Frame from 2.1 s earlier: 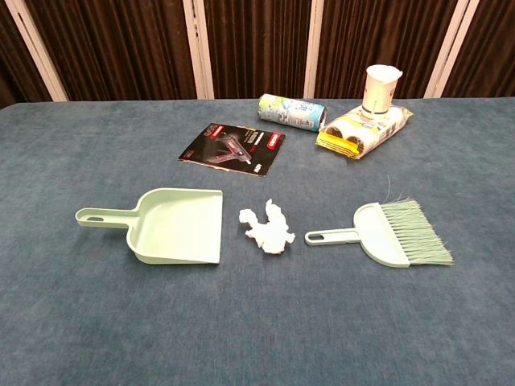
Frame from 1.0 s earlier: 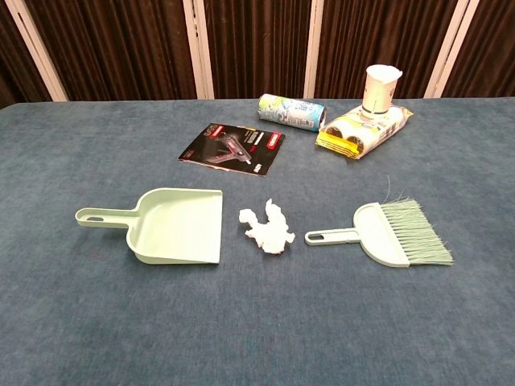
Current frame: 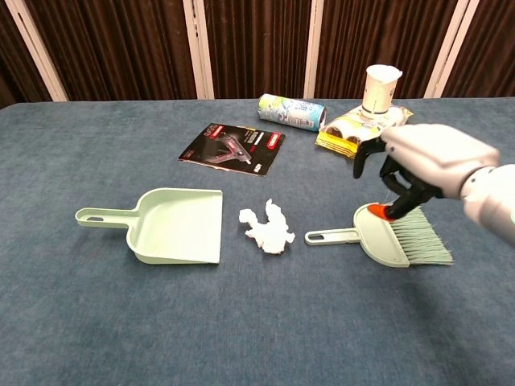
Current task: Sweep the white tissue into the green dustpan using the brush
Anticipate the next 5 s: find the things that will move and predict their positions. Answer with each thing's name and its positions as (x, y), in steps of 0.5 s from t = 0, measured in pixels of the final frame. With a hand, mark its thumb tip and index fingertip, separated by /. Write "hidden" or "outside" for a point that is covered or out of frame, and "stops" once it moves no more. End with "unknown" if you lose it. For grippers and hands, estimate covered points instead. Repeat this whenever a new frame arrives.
green dustpan: (163, 224) (163, 224) (163, 224) (163, 224) (163, 224) (163, 224) (163, 224) (166, 226) (179, 230) (198, 229) (212, 229)
green hand brush: (389, 234) (389, 234) (389, 235) (391, 233) (368, 203) (373, 196) (384, 194) (388, 197) (376, 195) (340, 197) (294, 202)
left robot hand: outside outside outside outside outside (31, 150)/(17, 108) (74, 215)/(88, 188) (97, 228)/(109, 203) (115, 227)/(123, 209) (133, 225)/(141, 209) (147, 226)/(155, 210)
right robot hand: (369, 207)/(356, 176) (339, 240)/(328, 210) (346, 249)/(343, 228) (346, 239)/(346, 222) (334, 194)/(335, 177) (344, 184)/(345, 165) (352, 182)/(353, 164) (355, 182)/(356, 165) (347, 183)/(348, 165) (314, 182)/(316, 164) (269, 180)/(273, 163)

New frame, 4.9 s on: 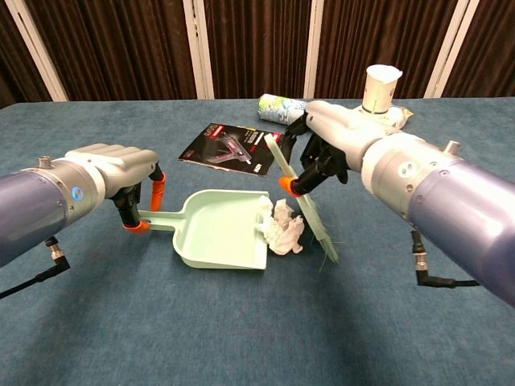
green dustpan: (211, 228) (216, 233) (220, 232) (216, 236) (215, 236) (212, 234) (211, 234) (213, 235) (215, 237) stops
green hand brush: (305, 200) (251, 207) (251, 201) (284, 201) (284, 204) (293, 211) (295, 213) (293, 218) (283, 220) (256, 213) (272, 177)
crumpled white tissue: (280, 228) (241, 244) (224, 244) (230, 235) (229, 236) (225, 233) (225, 233) (227, 235) (230, 236) (219, 241) (220, 234)
left robot hand: (146, 226)/(154, 210) (151, 227)/(159, 211) (154, 216)/(162, 200) (151, 220)/(159, 204) (151, 220)/(159, 204) (148, 218)/(157, 203) (147, 218)/(156, 202) (148, 219)/(157, 204) (151, 221)/(159, 206) stops
right robot hand: (281, 180)/(284, 164) (221, 179)/(228, 161) (244, 133)/(245, 125) (282, 144)/(283, 138) (276, 142)/(278, 135) (288, 155)/(288, 150) (286, 158)/(287, 152) (281, 184)/(283, 176) (268, 187)/(269, 179) (239, 176)/(240, 169) (255, 135)/(257, 127)

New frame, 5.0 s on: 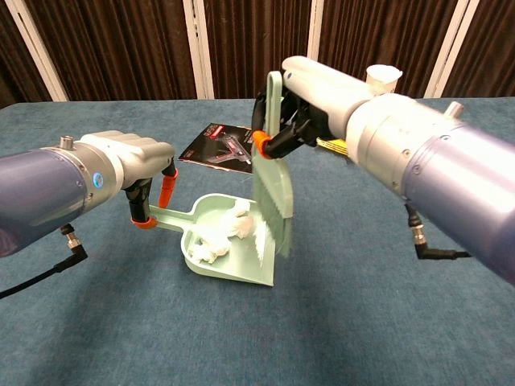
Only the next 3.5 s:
green hand brush: (272, 177) (325, 158) (359, 143) (428, 140) (460, 193) (438, 224) (422, 240) (422, 240)
left robot hand: (154, 223)/(162, 207) (142, 241)/(170, 187) (126, 210)/(151, 152) (79, 185)/(107, 126) (54, 181)/(84, 118) (39, 180)/(71, 98) (17, 179)/(51, 80) outside
right robot hand: (255, 135)/(257, 127) (311, 123)/(311, 117) (343, 112)/(344, 105) (404, 116)/(402, 109) (425, 169)/(397, 124) (400, 200)/(369, 125) (420, 199)/(399, 118) (473, 199)/(455, 115)

